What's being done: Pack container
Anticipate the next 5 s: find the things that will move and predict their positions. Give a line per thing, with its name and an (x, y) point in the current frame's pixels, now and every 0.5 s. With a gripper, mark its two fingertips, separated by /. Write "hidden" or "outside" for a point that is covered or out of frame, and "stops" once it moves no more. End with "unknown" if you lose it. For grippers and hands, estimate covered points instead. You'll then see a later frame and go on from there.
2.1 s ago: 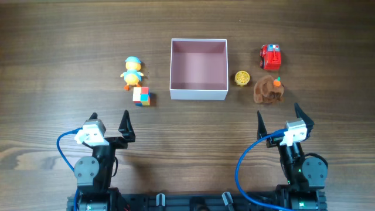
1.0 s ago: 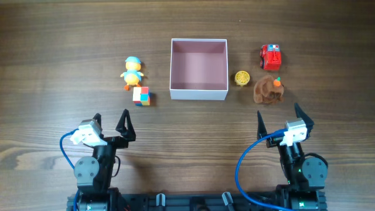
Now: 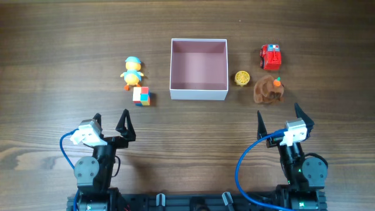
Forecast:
red toy fire truck: (271, 57) (271, 57) (271, 57) (271, 57) (271, 57) (271, 57) (271, 57) (271, 57) (272, 56) (253, 35) (215, 45)
robot's right gripper: (260, 112)/(293, 104) (267, 100)/(304, 91) (262, 51)/(294, 45) (267, 55)/(294, 60) (262, 53)/(292, 53) (264, 46)/(291, 49) (260, 49)/(286, 52) (260, 58)/(284, 58) (268, 58)/(278, 58) (239, 32)/(252, 33) (211, 46)/(223, 47)

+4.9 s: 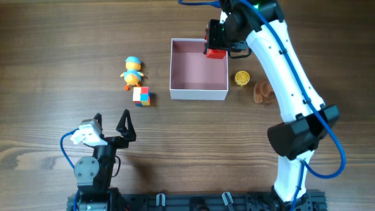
red toy fire truck: (215, 44) (214, 51) (213, 55) (208, 67) (203, 71) (203, 71) (203, 71) (203, 71) (203, 71) (203, 71) (207, 69)
brown plush toy with orange: (269, 90) (269, 90) (269, 90) (269, 90) (269, 90) (269, 90) (269, 90) (269, 90) (270, 71) (195, 34) (190, 57)
robot's right gripper: (211, 44)/(223, 45) (209, 52)/(221, 52) (210, 59)/(221, 59) (206, 56)/(220, 56) (238, 50)/(268, 55) (260, 56)/(293, 60) (261, 88)/(291, 91) (256, 87)/(281, 89) (268, 66)/(277, 67) (196, 39)/(206, 38) (184, 48)/(204, 46)

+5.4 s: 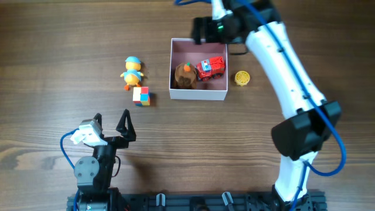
small round yellow toy: (242, 78) (242, 78) (242, 78) (242, 78) (242, 78) (243, 79) hidden hidden hidden (196, 57) (194, 58)
robot's right gripper: (196, 36)/(224, 36) (245, 69)/(274, 73) (238, 76)/(264, 75) (232, 81)/(257, 79) (231, 79)/(256, 76) (235, 80)/(253, 78) (238, 79)/(250, 78) (225, 35)/(238, 33) (200, 47)/(213, 44) (210, 43)/(231, 39) (300, 34)/(329, 45)

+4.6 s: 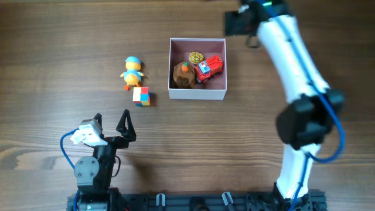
robot's left gripper: (100, 115)/(126, 111) (100, 115)/(126, 111) (99, 113)/(125, 109) (97, 103)/(126, 101) (122, 73)/(149, 73) (125, 88)/(151, 84) (129, 94)/(155, 91) (127, 96)/(154, 94) (124, 95)/(150, 94) (130, 98)/(156, 99) (136, 98)/(148, 98)
robot's right gripper: (233, 26)/(263, 26) (301, 39)/(329, 51) (299, 37)/(325, 50) stops

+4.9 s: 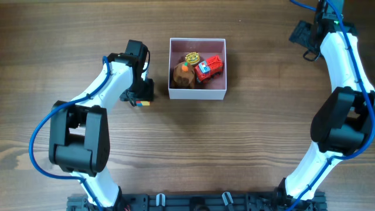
multicolored puzzle cube: (141, 96) hidden hidden (206, 86) (209, 84) stops
yellow duck toy with blue cap: hidden (132, 73) (132, 73) (132, 73) (132, 73) (132, 73) (132, 73) (132, 73) (133, 73) (133, 50) (179, 41)
robot's left gripper: (135, 98)/(149, 99) (136, 75)/(148, 75) (185, 39)/(201, 44) (195, 52)/(214, 60) (122, 34)/(153, 32) (115, 61)/(143, 59) (121, 74)/(146, 72) (122, 77)/(147, 75) (131, 79)/(139, 79) (133, 62)/(135, 62) (175, 41)/(177, 41)

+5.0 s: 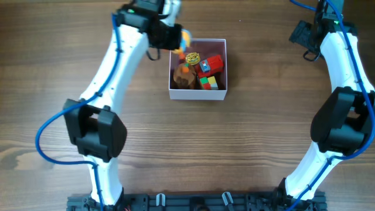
yellow duck toy with blue cap: (179, 41) (190, 55) stops
robot's left gripper: (175, 41)/(177, 41) (178, 36)/(196, 42) (116, 17)/(150, 14) (100, 65)/(136, 59) (60, 93)/(103, 80) (62, 86)/(104, 72) (62, 70)/(103, 64) (81, 105)/(116, 103) (80, 109)/(115, 109) (86, 105)/(120, 106) (95, 113)/(125, 111)

